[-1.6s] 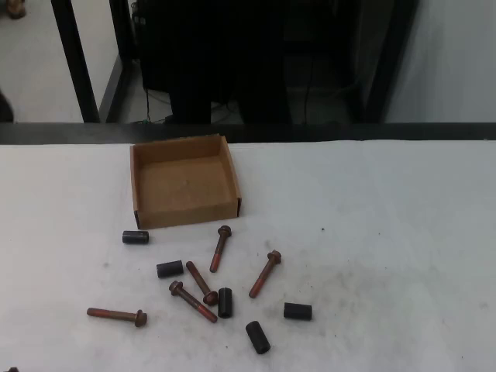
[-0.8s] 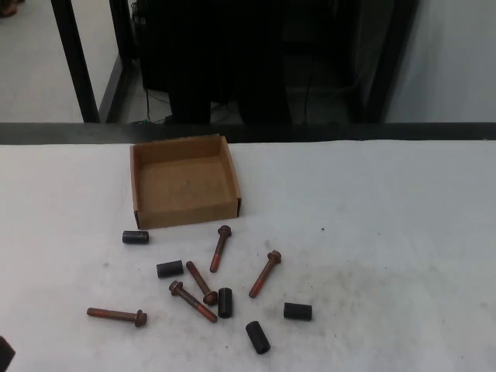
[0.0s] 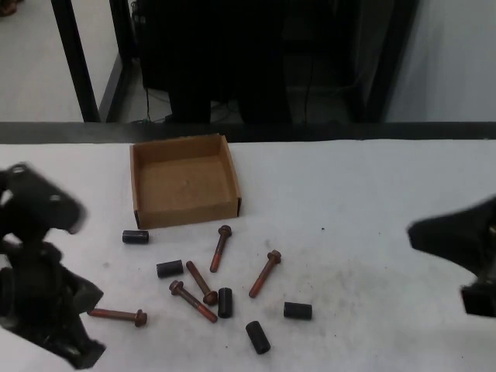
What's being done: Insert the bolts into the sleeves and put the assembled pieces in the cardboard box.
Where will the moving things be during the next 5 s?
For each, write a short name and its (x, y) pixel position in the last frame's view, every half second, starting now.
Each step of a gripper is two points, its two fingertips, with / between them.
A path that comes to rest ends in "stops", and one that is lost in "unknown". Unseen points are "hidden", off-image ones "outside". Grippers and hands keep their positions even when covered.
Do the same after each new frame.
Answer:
black sleeve: (298, 312) (298, 312) (298, 312) (298, 312) (298, 312) (298, 311) (298, 310) (298, 310) (297, 304) stops
robot's left gripper: (94, 297)/(94, 298) (117, 264)/(117, 268) (138, 271)/(135, 298) (130, 302)/(123, 329) (123, 309)/(117, 334) (131, 298)/(126, 323) (122, 292)/(119, 316) (135, 311)/(131, 334) (133, 322)/(132, 331) stops
robot's right gripper: (423, 236)/(423, 236) (360, 236)/(360, 236) (339, 298)/(353, 268) (331, 300)/(339, 263) (319, 313)/(326, 277) (306, 310)/(304, 272) (302, 322)/(300, 285) (301, 321)/(299, 284) (300, 309)/(300, 294) (300, 304)/(301, 296) (289, 316)/(293, 283)

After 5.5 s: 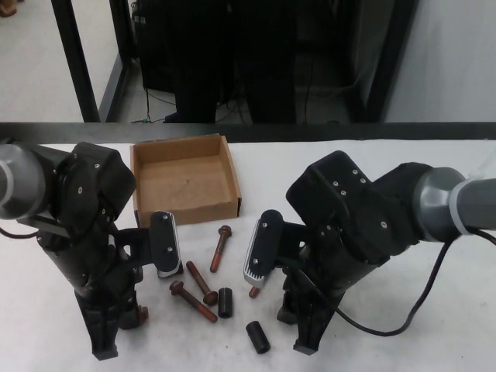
rusty bolt: (118, 319) (119, 319) (145, 293) (131, 238) (135, 263) (166, 309) (196, 325) (197, 312) (211, 328) (212, 326) (205, 309)
black sleeve: (297, 302) hidden hidden (320, 222) (289, 311) hidden hidden hidden hidden (233, 366) (226, 353)
robot's left gripper: (137, 322)/(137, 331) (138, 323)/(139, 332) (155, 303)/(158, 309) (137, 185)/(144, 189) (121, 247)/(124, 247) (195, 322)/(199, 327) (199, 299)/(203, 304) (195, 288)/(199, 292) (218, 312)/(221, 318) (215, 307)/(220, 314) (207, 293)/(213, 301)
robot's right gripper: (288, 331)/(293, 299) (295, 342)/(298, 325) (289, 337)/(295, 322) (289, 195)/(300, 181) (302, 310)/(310, 296) outside outside outside outside outside/(229, 360) outside/(225, 352)

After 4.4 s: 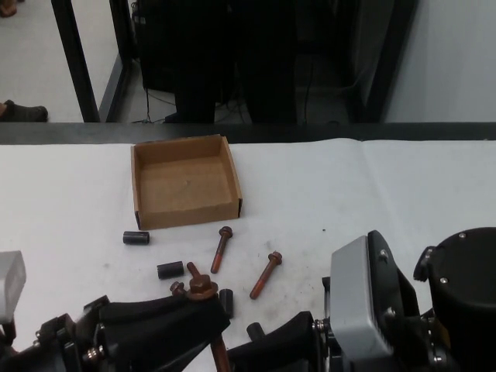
rusty bolt: (213, 329) (207, 313) (200, 296) (193, 282) (201, 297) (214, 314) (228, 290) (226, 216) (209, 167) (201, 174) (205, 194)
black sleeve: (235, 369) (227, 356) (220, 342) (213, 332) (213, 333) (216, 330) (224, 284) (221, 208) (205, 161) (198, 169) (204, 193)
robot's left gripper: (216, 308)/(220, 316) (210, 298)/(215, 306) (196, 274)/(201, 280) (199, 273)/(204, 277) (213, 288)/(219, 296) (219, 296)/(256, 350) (150, 283)/(185, 310) (168, 350)/(169, 350) (151, 365)/(152, 365) (153, 352)/(154, 352) (142, 359)/(143, 360)
robot's right gripper: outside/(230, 361) outside/(226, 354) (207, 351)/(216, 327) (200, 334)/(210, 310) (197, 325)/(207, 302) (202, 331)/(212, 308) (210, 292)/(223, 275) (212, 197)/(226, 188) (196, 156)/(209, 150) (189, 161)/(200, 157) (202, 191)/(213, 187)

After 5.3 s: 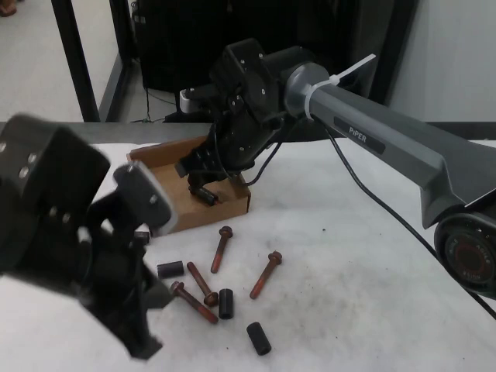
black sleeve: (171, 270) (171, 270) (171, 270) (171, 270) (171, 270) (171, 270) (171, 270) (171, 269) (171, 268) (156, 278) (140, 288)
robot's left gripper: (163, 301)/(164, 302) (170, 274)/(172, 280) (165, 257)/(167, 263) (162, 252)/(163, 258) (152, 242)/(161, 269) (164, 231)/(170, 255) (164, 242)/(168, 265) (167, 263)/(171, 285) (171, 268)/(175, 280) (187, 257)/(195, 266) (167, 268)/(178, 278)
robot's right gripper: (196, 183)/(221, 174) (216, 122)/(238, 116) (253, 90)/(254, 90) (300, 138)/(301, 138) (355, 236)/(356, 235) (387, 296)/(388, 296) (387, 322)/(387, 322) (386, 323)/(386, 323) (380, 312)/(380, 312) (351, 310)/(351, 310) (292, 266)/(293, 266)

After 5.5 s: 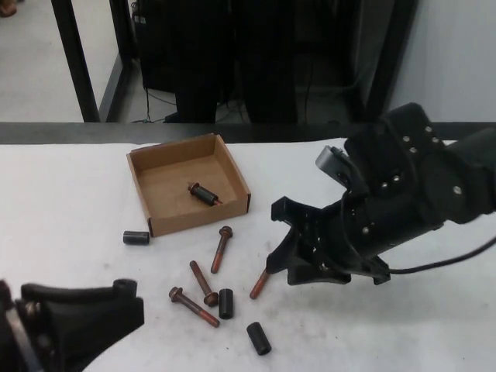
black sleeve: (125, 298) (120, 309) (119, 311) (119, 311) (119, 311) (119, 311) (136, 328) (162, 344) (210, 339) (252, 339) (266, 357)
rusty bolt: (266, 274) (266, 274) (267, 275) (268, 276) (265, 275) (264, 275) (274, 251) (280, 233) (269, 268) (260, 296) (261, 293)
robot's left gripper: (124, 299)/(137, 309) (117, 318)/(129, 327) (117, 317)/(129, 326) (117, 317)/(129, 326) (117, 317)/(130, 326) (117, 317)/(130, 326) (117, 308)/(130, 324) (159, 352)/outside (222, 360)/outside (250, 334)/(263, 349) (267, 359)/outside
robot's right gripper: (270, 263)/(291, 274) (268, 246)/(292, 256) (247, 260)/(272, 267) (263, 266)/(288, 269) (263, 254)/(288, 259) (258, 268)/(275, 272) (269, 259)/(278, 259) (286, 208)/(296, 209) (281, 240)/(290, 238) (251, 280)/(260, 275) (251, 280)/(260, 274)

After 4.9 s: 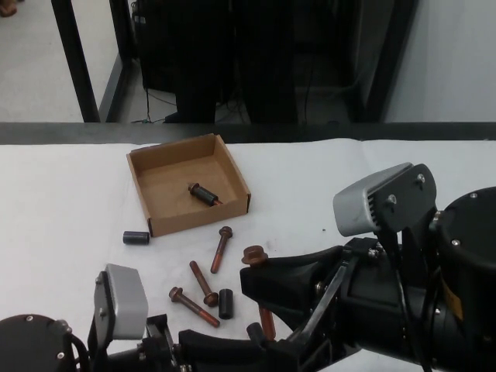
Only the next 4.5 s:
black sleeve: (266, 357) (267, 357) (264, 333) (262, 309) (249, 275) (229, 233) (195, 187) (191, 173) (179, 176) (169, 171)
rusty bolt: (261, 293) (261, 293) (262, 286) (262, 279) (251, 265) (230, 245) (195, 196) (191, 179) (179, 183) (168, 178)
robot's left gripper: (264, 352)/(275, 369) (269, 358)/outside (268, 342)/(279, 358) (258, 314)/(270, 328) (249, 285)/(261, 296) (227, 234)/(240, 235) (173, 165)/(188, 161) (187, 178)/(202, 175) (161, 194)/(175, 193) (164, 176)/(181, 176)
robot's right gripper: (251, 280)/(260, 274) (251, 280)/(260, 274) (249, 266)/(258, 261) (250, 272)/(259, 266) (253, 288)/(265, 279) outside/(250, 359) outside outside outside outside

